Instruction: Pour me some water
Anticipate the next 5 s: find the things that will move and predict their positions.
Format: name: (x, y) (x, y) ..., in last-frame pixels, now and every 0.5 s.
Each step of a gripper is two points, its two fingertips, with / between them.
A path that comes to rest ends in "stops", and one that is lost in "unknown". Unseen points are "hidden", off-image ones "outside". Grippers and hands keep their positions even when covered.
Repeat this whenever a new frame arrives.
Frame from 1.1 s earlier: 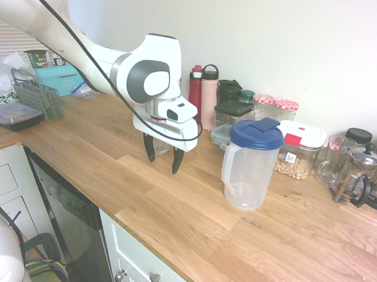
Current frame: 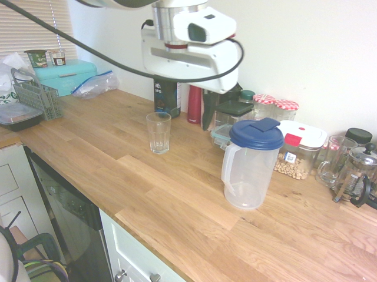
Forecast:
clear pitcher with blue lid: (252, 163) (252, 163) (252, 163) (251, 163) (250, 163) (246, 163) (229, 129) (212, 123) (195, 122) (182, 121) (183, 118)
gripper: (212, 126)/(183, 114) (254, 155)/(222, 142) (252, 163)/(223, 150) (240, 167)/(220, 157) (234, 164)/(225, 159) (235, 165)/(232, 163) (222, 121)/(218, 120) (185, 108)/(181, 108) (175, 102)/(172, 103) (181, 97)/(179, 98) (182, 93)/(180, 94)

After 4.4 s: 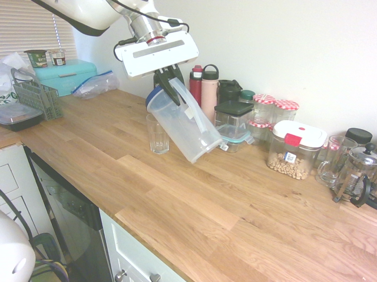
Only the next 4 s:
clear pitcher with blue lid: (181, 121) (182, 118) (184, 116) (182, 111) (195, 87) (219, 98) (245, 124) (256, 163) (258, 166)
gripper: (184, 99)/(181, 100) (182, 94)/(179, 96) (180, 90)/(178, 91) (181, 87)/(178, 88) (188, 57)/(184, 58) (242, 80)/(237, 80) (246, 122)/(242, 121) (253, 163)/(249, 162) (253, 167)/(250, 166)

